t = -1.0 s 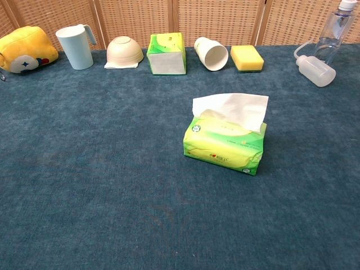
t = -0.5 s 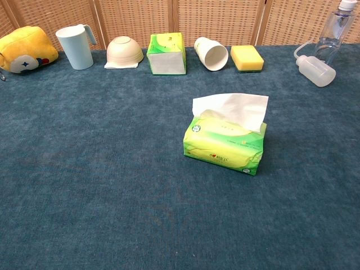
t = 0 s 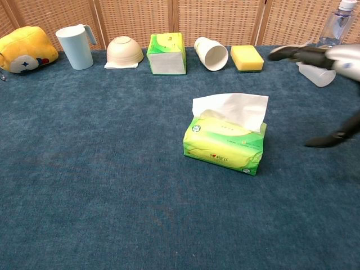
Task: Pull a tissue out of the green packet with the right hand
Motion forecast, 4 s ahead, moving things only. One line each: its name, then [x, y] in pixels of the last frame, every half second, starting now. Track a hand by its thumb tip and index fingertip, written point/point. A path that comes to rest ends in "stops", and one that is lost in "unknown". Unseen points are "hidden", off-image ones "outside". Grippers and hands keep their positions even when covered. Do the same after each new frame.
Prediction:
white tissue: [229, 113] [229, 113] [229, 113] [226, 106] [159, 47] [103, 126] [118, 147] [128, 165] [130, 168]
right robot hand: [306, 145]/[269, 57] [234, 132]/[208, 69] [218, 122]/[215, 94] [210, 98]/[213, 89] [142, 17]/[147, 8] [69, 124]/[73, 106] [101, 126]/[96, 93] [152, 94]/[134, 18] [281, 85]/[280, 0]

